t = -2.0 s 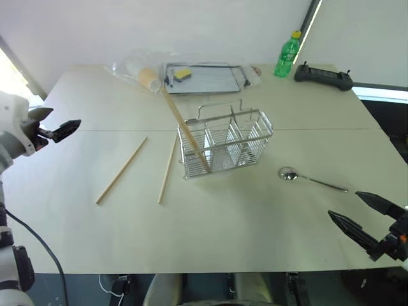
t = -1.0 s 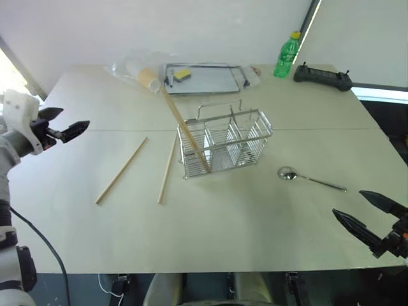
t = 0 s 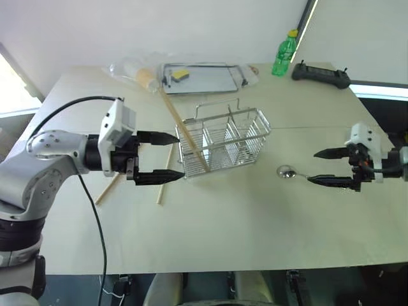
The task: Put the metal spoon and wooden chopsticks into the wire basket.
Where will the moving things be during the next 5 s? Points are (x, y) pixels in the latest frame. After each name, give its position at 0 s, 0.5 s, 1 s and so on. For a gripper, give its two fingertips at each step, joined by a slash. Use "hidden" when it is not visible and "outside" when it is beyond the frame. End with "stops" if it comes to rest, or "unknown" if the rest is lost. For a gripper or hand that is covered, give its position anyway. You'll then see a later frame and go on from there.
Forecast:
metal spoon: (310, 178) (310, 178) (310, 178) (307, 178) (305, 119) (243, 74) (233, 124) (241, 142) stops
left gripper: (180, 140)/(186, 174) (185, 143)/(191, 179) (183, 149)/(186, 186) (184, 151)/(187, 187) (181, 142)/(185, 177) (178, 128)/(185, 162) (178, 119)/(187, 152) (175, 110)/(183, 142) (114, 106)/(132, 125) (125, 119)/(132, 134) (136, 133)/(132, 143)
right gripper: (313, 156)/(307, 178) (308, 165)/(301, 185) (301, 166)/(294, 183) (296, 172)/(295, 175) (296, 111)/(295, 114) (241, 62)/(238, 64) (252, 76)/(229, 83) (281, 66)/(253, 80) (294, 159)/(292, 199) (291, 159)/(283, 196) (288, 159)/(275, 193)

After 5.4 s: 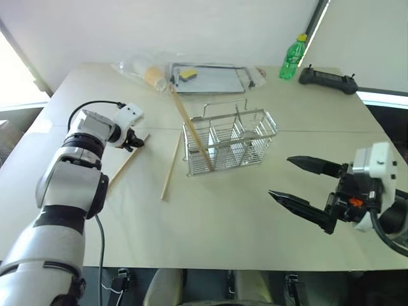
wooden chopstick: (124, 166) (122, 139) (137, 80) (189, 69) (198, 91) (197, 122) stops
left gripper: (144, 143)/(133, 150) (139, 114)/(136, 121) (145, 45)/(145, 48) (195, 14)/(196, 17) (202, 10)/(214, 12) (198, 11)/(222, 14) (173, 45)/(189, 48) (163, 102)/(168, 109) (170, 119)/(176, 127) (173, 130)/(182, 138) (177, 141)/(183, 147)
right gripper: (286, 159)/(268, 191) (285, 163)/(269, 195) (288, 167)/(272, 198) (292, 163)/(275, 192) (295, 160)/(277, 187) (298, 156)/(279, 182) (291, 162)/(271, 186) (284, 167)/(264, 189) (284, 163)/(263, 186) (285, 158)/(264, 181) (287, 153)/(265, 176)

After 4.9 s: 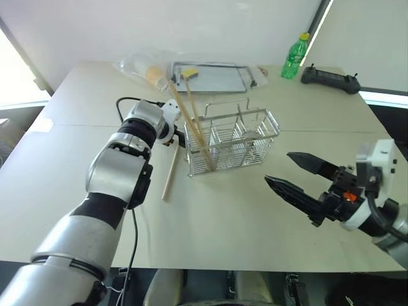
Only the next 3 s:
wooden chopstick: (168, 168) (165, 165) (135, 148) (140, 90) (186, 69) (207, 108) (207, 129)
left gripper: (175, 139)/(186, 147) (180, 144)/(182, 147) (147, 125)/(149, 127) outside (215, 43)/(217, 46) (207, 38)/(221, 43) (193, 33)/(215, 42)
right gripper: (286, 154)/(265, 177) (287, 153)/(265, 176) (289, 160)/(268, 182) (293, 167)/(273, 190) (294, 169)/(275, 191) (295, 167)/(275, 189) (295, 165)/(274, 187)

